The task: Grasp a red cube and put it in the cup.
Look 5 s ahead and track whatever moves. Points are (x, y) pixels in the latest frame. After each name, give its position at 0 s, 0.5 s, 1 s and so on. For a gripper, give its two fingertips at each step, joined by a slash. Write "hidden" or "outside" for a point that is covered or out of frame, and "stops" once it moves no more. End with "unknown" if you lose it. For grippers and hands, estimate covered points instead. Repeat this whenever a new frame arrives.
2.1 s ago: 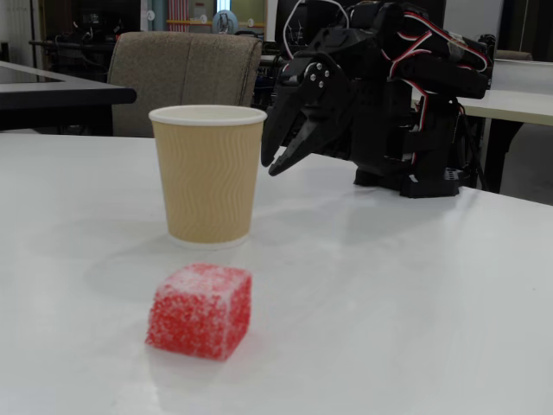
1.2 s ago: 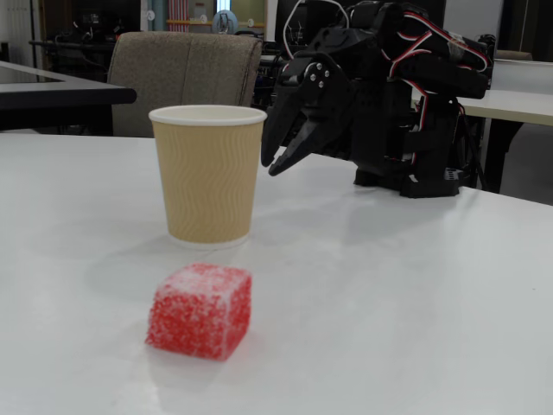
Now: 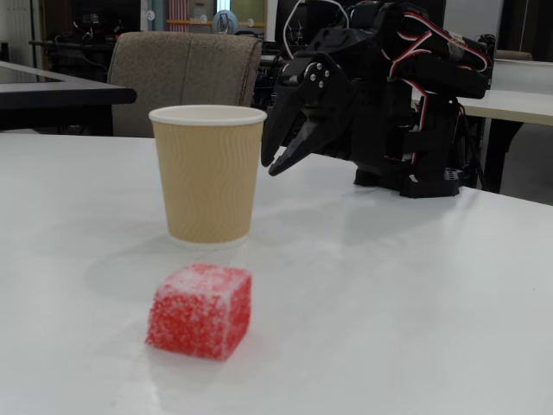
gripper: (276, 190)/(276, 190) (276, 186)/(276, 186) (300, 192)/(300, 192) (316, 187)/(316, 187) (306, 143)/(306, 143) (295, 93)/(296, 92) (289, 118)/(290, 117) (256, 145)/(257, 145) (240, 175)/(276, 180) (230, 223)/(277, 232) (219, 261)/(295, 280)

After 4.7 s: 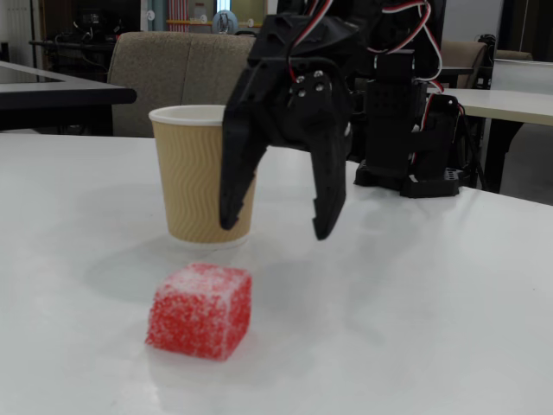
red foam cube: (200, 310) (200, 310) (200, 311) (201, 311) (201, 310) (201, 310) (197, 310) (192, 309) (194, 310) (183, 308) (169, 306)
tan paper cup: (208, 174) (203, 173) (194, 170) (204, 164) (196, 168) stops
gripper: (228, 238)/(287, 251) (212, 279)/(289, 301) (145, 260)/(209, 284) (137, 270)/(203, 295) (164, 279)/(239, 304) (172, 300)/(248, 326) (148, 298)/(217, 325) (151, 317)/(221, 344) (155, 314)/(229, 341) (150, 335)/(224, 364) (119, 326)/(186, 356)

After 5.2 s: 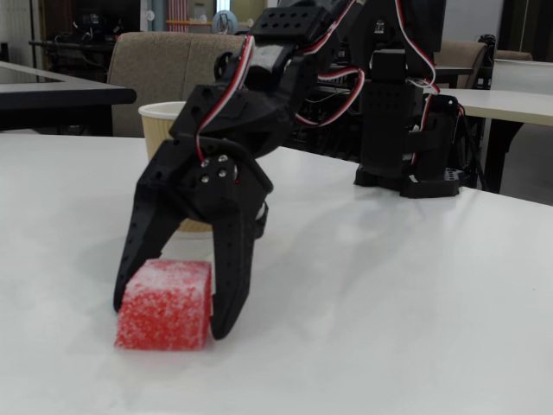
red foam cube: (165, 305) (164, 306) (165, 306) (170, 311) (178, 322) (179, 325) (137, 313) (98, 249) (99, 169) (109, 87) (127, 46)
gripper: (115, 324)/(180, 354) (132, 325)/(198, 354) (146, 323)/(215, 351) (134, 323)/(206, 352) (152, 331)/(239, 362) (155, 334)/(229, 360) (115, 318)/(145, 331) (76, 268)/(99, 279) (73, 154)/(94, 161) (92, 78)/(109, 83) (113, 48)/(128, 51)

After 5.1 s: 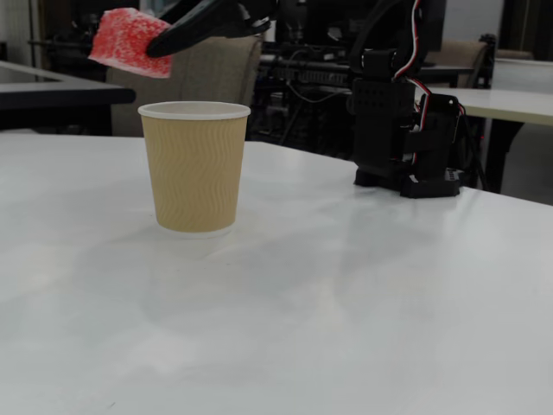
red foam cube: (131, 43) (143, 41) (147, 48) (138, 50) (142, 45) (161, 38) (181, 34) (192, 43) hidden hidden hidden
gripper: (119, 48)/(133, 51) (131, 46)/(143, 49) (137, 50)/(147, 53) (130, 64)/(139, 68) (131, 59)/(141, 61) (152, 30)/(163, 32) (172, 38)/(185, 40) (184, 50)/(198, 52) (184, 50)/(212, 54) (183, 64)/(204, 67) (190, 81)/(191, 71)

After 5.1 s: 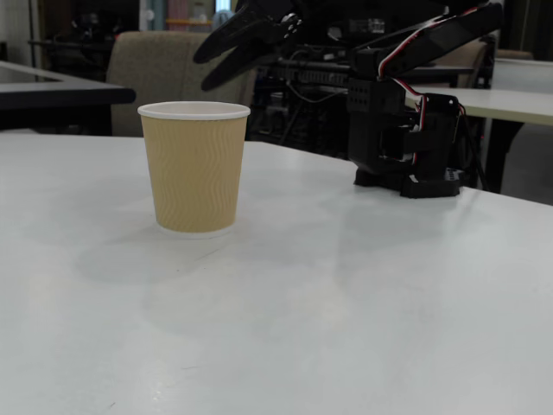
gripper: (194, 86)/(192, 74) (212, 90)/(196, 71) (246, 127)/(246, 127) (277, 158)/(277, 158) (291, 177)/(291, 177) (299, 185)/(299, 185) (300, 197)/(300, 197) (302, 199)/(302, 199) (303, 199)/(303, 199) (303, 199)/(303, 199) (298, 198)/(298, 198)

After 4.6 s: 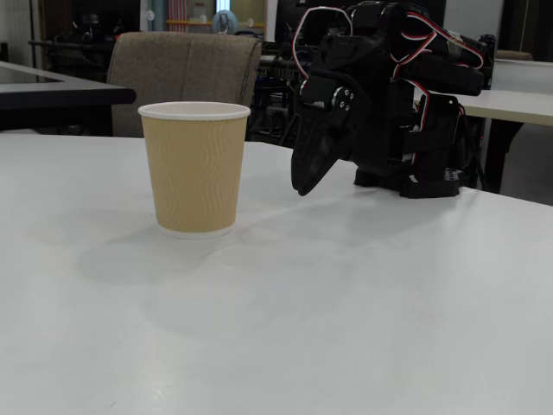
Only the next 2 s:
gripper: (303, 199)/(303, 199) (287, 196)/(287, 196) (260, 179)/(260, 179) stops

